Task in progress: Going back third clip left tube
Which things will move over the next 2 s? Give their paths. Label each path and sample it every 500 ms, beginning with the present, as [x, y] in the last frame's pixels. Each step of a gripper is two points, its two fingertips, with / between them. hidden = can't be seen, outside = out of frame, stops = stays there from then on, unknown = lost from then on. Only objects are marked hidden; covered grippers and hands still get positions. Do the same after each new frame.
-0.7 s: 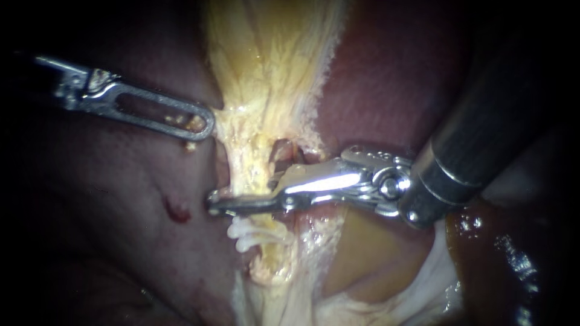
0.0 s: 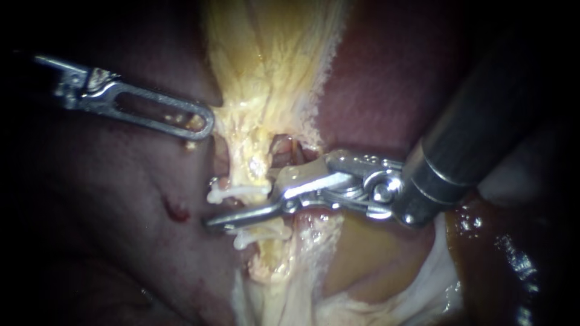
white surgical clip: [238, 193] [244, 180] [243, 186] stops
right gripper: [213, 181]/[205, 224] [232, 159]/[226, 209] [280, 157]/[280, 211] [326, 159]/[327, 219] [344, 155]/[348, 215]

